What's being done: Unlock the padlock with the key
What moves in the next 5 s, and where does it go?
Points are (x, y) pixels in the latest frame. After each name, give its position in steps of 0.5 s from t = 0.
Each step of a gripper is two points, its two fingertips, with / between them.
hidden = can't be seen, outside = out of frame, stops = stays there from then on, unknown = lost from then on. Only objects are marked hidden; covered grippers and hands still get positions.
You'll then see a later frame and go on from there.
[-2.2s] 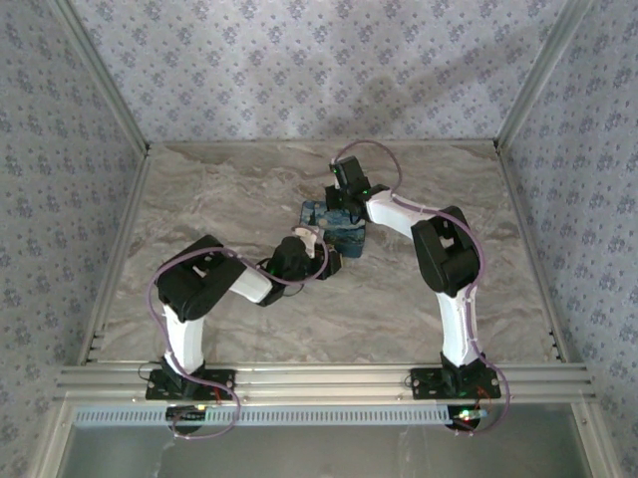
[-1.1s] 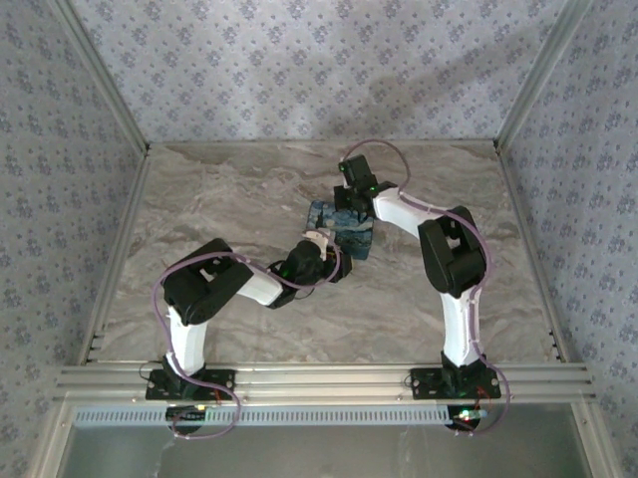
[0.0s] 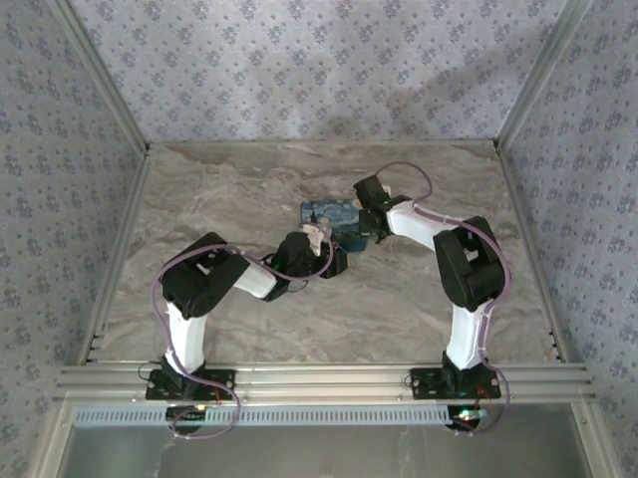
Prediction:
Starry Night tin box with lock: (334, 226) (332, 225) (330, 223) (328, 222) (329, 223) (330, 223) (331, 224) (336, 220) (338, 217) (335, 213) (332, 209)
small key with blue head: hidden hidden hidden hidden hidden hidden (380, 242) (369, 246) (359, 247) (353, 242) (350, 237)
robot's left gripper: (339, 256)/(349, 258) (335, 251)/(349, 252) (336, 247)/(346, 248) (335, 248)/(338, 248) (333, 254)/(335, 254) (334, 257)/(335, 256) (337, 253)/(338, 252) (339, 241)/(340, 241) (341, 233)/(342, 233) (336, 230)/(337, 229) (337, 227)/(338, 226)
robot's right gripper: (377, 224)/(378, 224) (371, 225)/(372, 225) (370, 225)/(370, 225) (369, 225)/(370, 225) (372, 227)/(372, 227) (387, 226)/(388, 227) (382, 241)/(382, 241) (371, 245)/(371, 246) (360, 247)/(360, 247) (355, 241)/(355, 242) (351, 235)/(351, 236)

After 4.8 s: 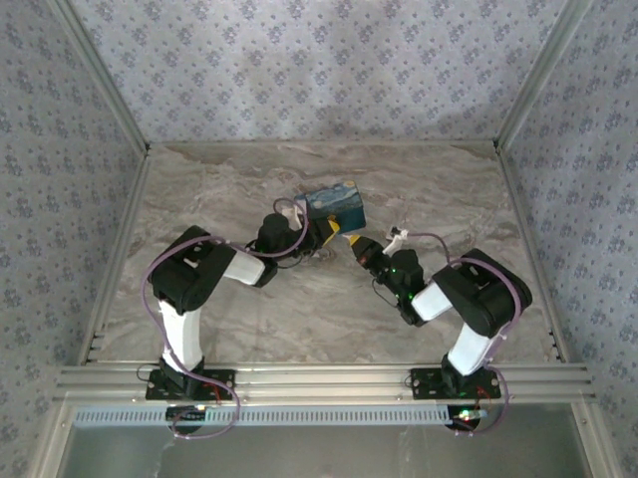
Starry Night tin box with lock: (332, 210) (332, 208) (333, 206) (333, 204) (332, 203) (332, 202) (331, 199) (329, 197) (327, 196) (325, 195) (322, 193)
small key with blue head: (350, 238) (350, 236) (350, 235) (350, 233) (349, 232) (348, 232) (347, 228) (346, 226) (344, 224) (342, 223) (340, 221)
robot's left gripper: (336, 228)/(337, 227) (338, 226)/(338, 225) (339, 227)/(339, 226) (339, 226)/(340, 225) (339, 225)/(339, 224) (339, 225)/(339, 224) (339, 222)/(339, 221) (337, 219)/(337, 218) (336, 219)/(336, 218) (333, 217)/(334, 216) (332, 216)/(332, 215)
robot's right gripper: (353, 238)/(353, 238) (351, 236)/(351, 236) (353, 233)/(354, 234) (353, 232)/(353, 232) (352, 231)/(353, 231) (351, 231)/(351, 232) (350, 228)/(350, 229) (348, 225)/(348, 225) (347, 225)/(347, 225) (344, 222)/(344, 222) (342, 222)/(342, 222)

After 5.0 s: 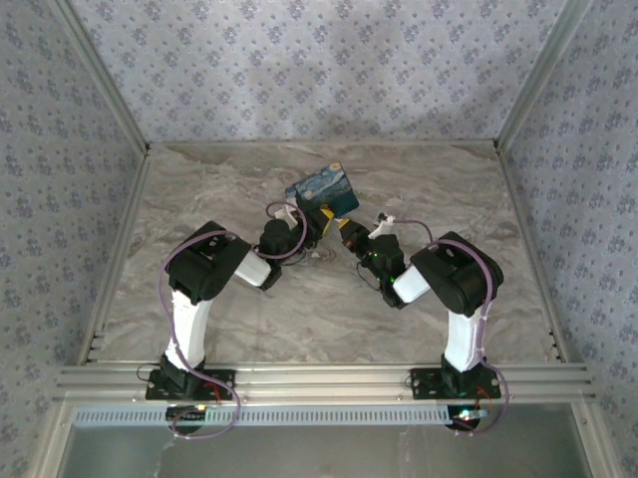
Starry Night tin box with lock: (322, 193) (322, 191) (322, 189) (325, 195) (332, 208) (334, 214) (336, 217) stops
small key with blue head: (340, 221) (339, 219) (336, 212) (337, 220) (342, 234) hidden hidden hidden hidden hidden hidden
robot's left gripper: (332, 216)/(332, 215) (332, 214)/(332, 213) (332, 210)/(332, 208) (331, 211)/(332, 210) (338, 237)/(339, 236) (338, 241)/(339, 240) (338, 243)/(339, 242) (339, 238)/(340, 237) (340, 238)/(340, 237) (338, 240)/(339, 239) (336, 248)/(336, 247)
robot's right gripper: (342, 221)/(342, 222) (341, 219)/(341, 219) (337, 212)/(337, 212) (336, 214)/(337, 215) (344, 239)/(348, 243) (349, 258)/(358, 259) (340, 255)/(353, 251) (336, 253)/(349, 247) (338, 249)/(346, 244) (342, 248)/(342, 248) (339, 260)/(348, 255)

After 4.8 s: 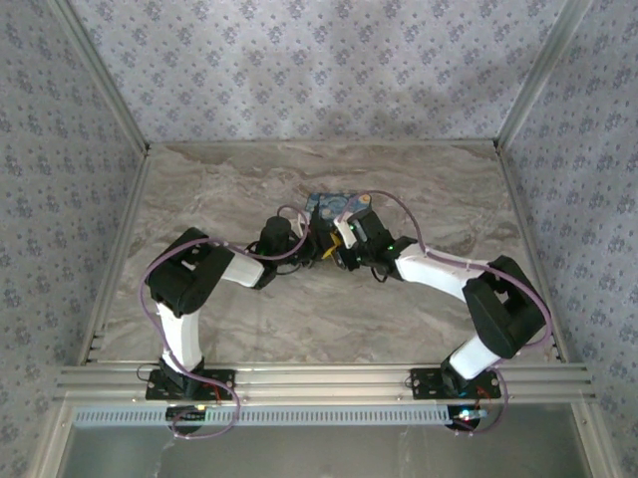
robot's left gripper: (338, 243)/(338, 242) (335, 253)/(339, 249) (332, 253)/(338, 248) (328, 252)/(333, 246) (321, 249)/(326, 243) (307, 237)/(312, 231) (300, 235)/(306, 228) (297, 220)/(304, 213) (303, 217)/(309, 212) (312, 218)/(316, 215) (303, 223)/(309, 218)
robot's right gripper: (337, 254)/(345, 249) (338, 263)/(348, 258) (337, 264)/(349, 258) (335, 260)/(348, 253) (334, 256)/(344, 251) (336, 257)/(345, 252) (338, 259)/(344, 255) (343, 260)/(345, 259) (339, 261)/(340, 260) (331, 261)/(332, 259) (327, 262)/(328, 261)

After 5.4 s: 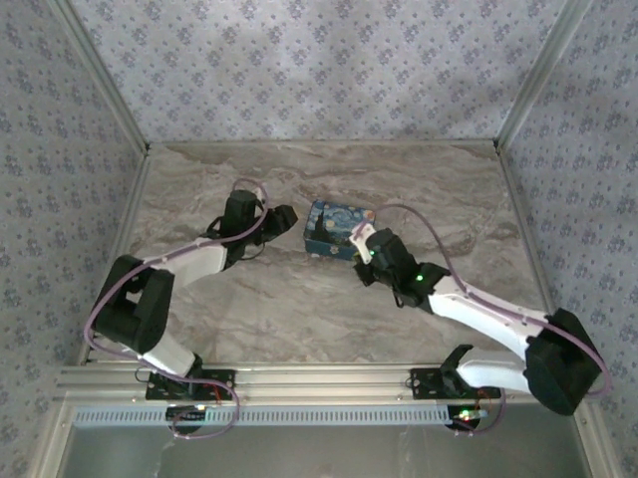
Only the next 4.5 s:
robot's left gripper: (286, 221)/(296, 215) (275, 231)/(289, 225) (258, 246)/(286, 235) (254, 249)/(282, 238) (251, 250)/(280, 239) (231, 230)/(263, 220) (182, 219)/(219, 211) (171, 234)/(205, 226) (176, 243)/(210, 237) (176, 233)/(209, 228)
robot's right gripper: (359, 254)/(361, 253) (402, 252)/(404, 252) (416, 261)/(417, 262) (417, 263)/(418, 263) (412, 255)/(426, 260) (415, 231)/(449, 244) (432, 212)/(468, 221) (450, 214)/(485, 225) (440, 228)/(475, 235) (434, 227)/(468, 232)

